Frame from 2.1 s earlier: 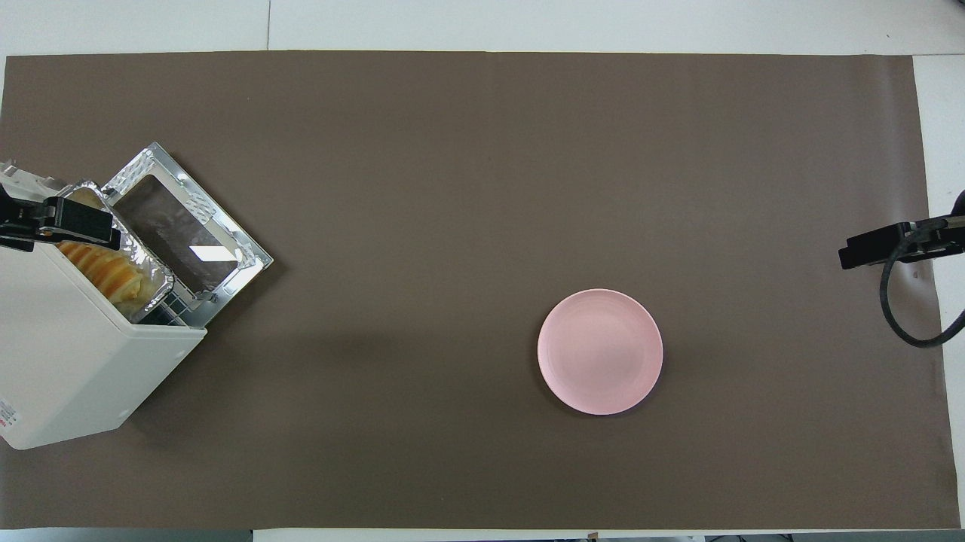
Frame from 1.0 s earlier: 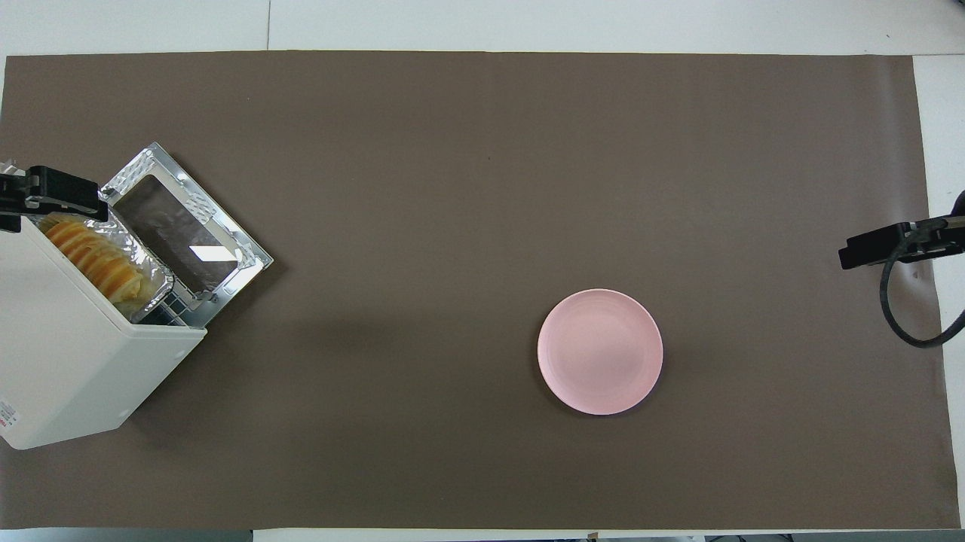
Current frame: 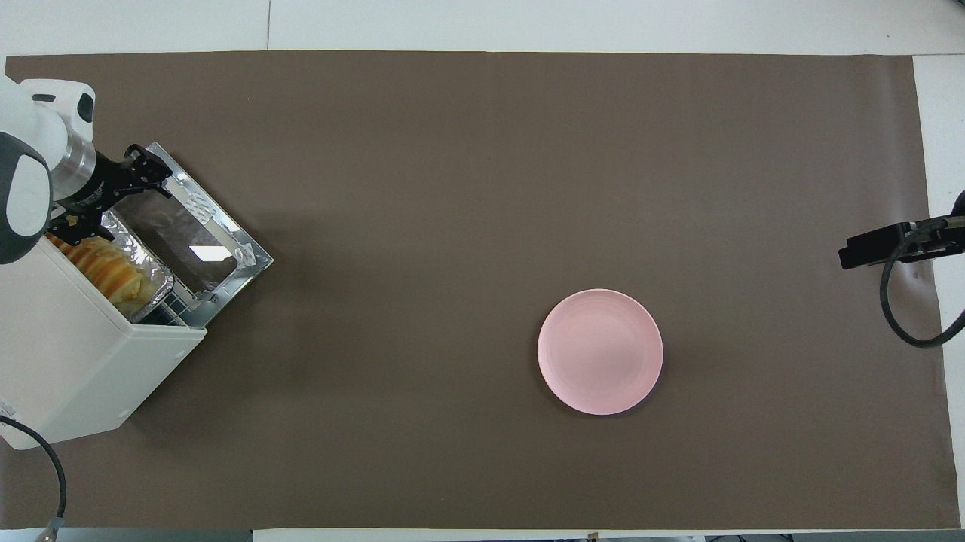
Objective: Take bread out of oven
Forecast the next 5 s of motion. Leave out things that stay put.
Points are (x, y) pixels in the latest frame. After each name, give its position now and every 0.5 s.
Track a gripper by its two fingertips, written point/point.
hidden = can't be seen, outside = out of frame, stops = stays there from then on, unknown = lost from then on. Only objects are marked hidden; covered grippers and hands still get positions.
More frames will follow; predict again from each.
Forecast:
aluminium foil tray: (106, 253) (106, 253) (114, 250) (135, 240) (294, 205) (399, 239) (409, 257) stops
golden bread loaf: (95, 262) (95, 262) (108, 258) (128, 238) hidden (395, 232) (409, 248) stops
robot's left gripper: (161, 193)/(108, 232) (179, 216)/(131, 256) (174, 235)/(151, 255) (178, 231)/(178, 231) (358, 215)/(358, 215) (440, 266)/(439, 266) (448, 249)/(407, 252) (233, 198)/(157, 221) (156, 275)/(68, 300) (138, 262)/(54, 288) (143, 254)/(62, 279)
robot's right gripper: (927, 249)/(847, 258) (927, 249)/(847, 258) (927, 249)/(847, 258) (927, 249)/(847, 258) (928, 251)/(848, 260) (932, 260)/(853, 268) (932, 265)/(853, 273) (896, 255)/(816, 260) (674, 254)/(600, 244) (511, 281)/(453, 263) (483, 278)/(433, 259)

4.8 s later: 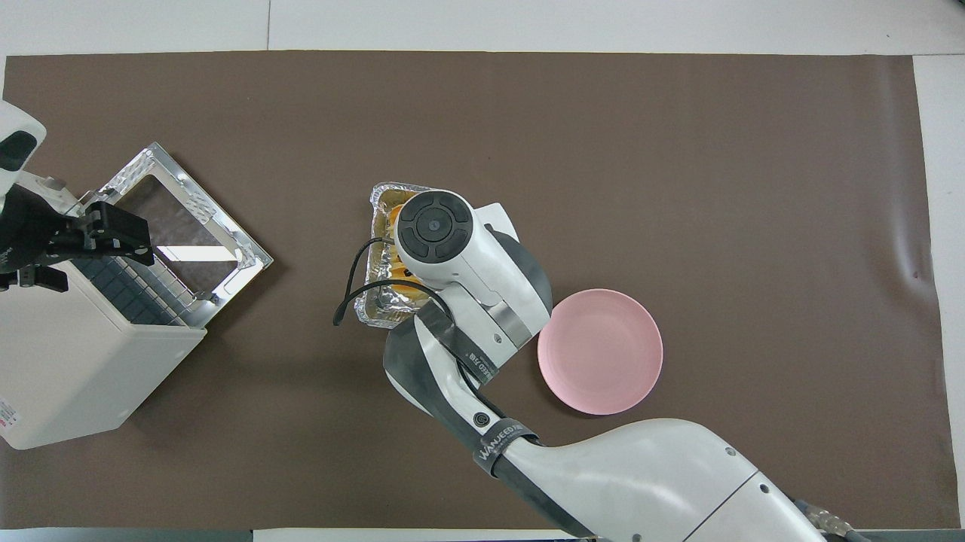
aluminium foil tray: (409, 257) (410, 257) (421, 257) (440, 232) (516, 178) (597, 163) (625, 160) stops
golden bread loaf: (409, 248) (410, 248) (421, 250) (441, 224) (517, 173) (593, 161) (615, 157) stops
robot's left gripper: (143, 254)/(62, 280) (137, 252)/(55, 274) (116, 253)/(32, 269) stops
robot's right gripper: (480, 282)/(428, 263) (474, 279)/(441, 267) (458, 271)/(457, 271) (469, 253)/(468, 253) (576, 178)/(575, 178) (659, 165)/(658, 165) (665, 176)/(645, 176) (682, 169)/(627, 172) (666, 169)/(613, 170) (657, 162)/(604, 163) (673, 152)/(617, 154)

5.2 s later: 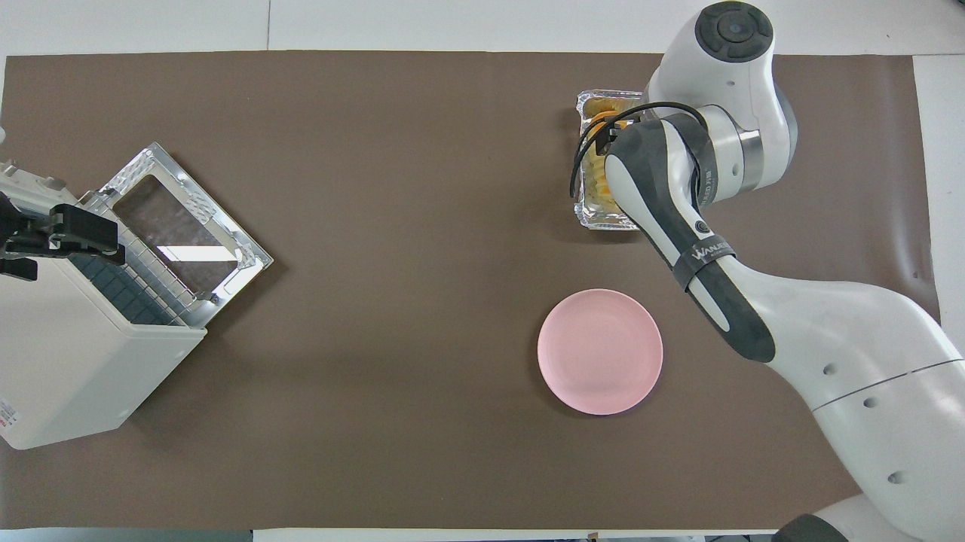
golden bread loaf: (609, 158) (609, 158) (610, 158) (614, 156) (620, 152) (632, 203) (612, 294) (603, 334) stops
robot's right gripper: (666, 153)/(610, 156) (650, 160)/(596, 162) (632, 160)/(601, 161) (620, 160)/(615, 160) (635, 155)/(630, 155) (636, 213)/(630, 212) (619, 342)/(613, 342) (611, 351)/(605, 351) (607, 343)/(590, 342) (648, 320)/(588, 316) (784, 254)/(712, 263)

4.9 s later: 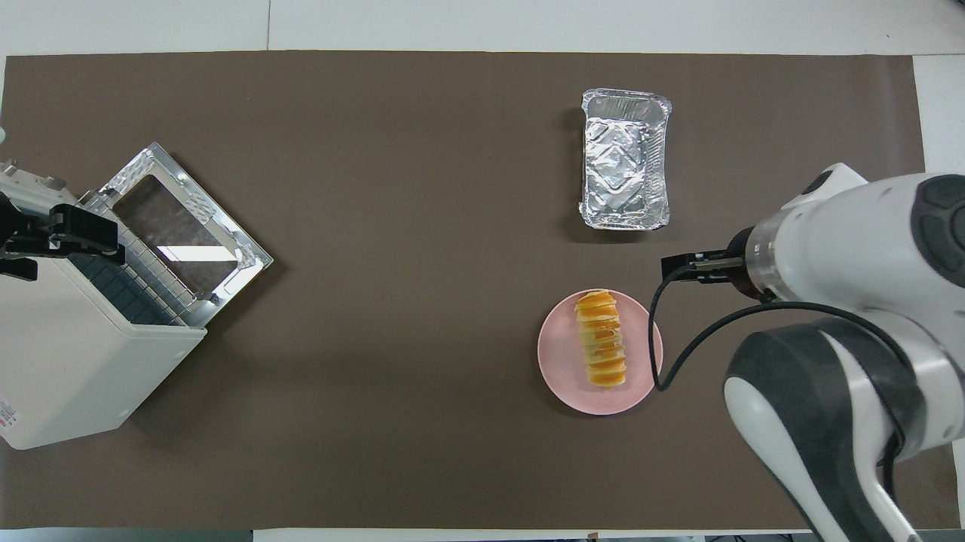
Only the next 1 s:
robot's right gripper: (747, 267)/(676, 270) (850, 272)/(773, 287) (938, 287)/(849, 298)

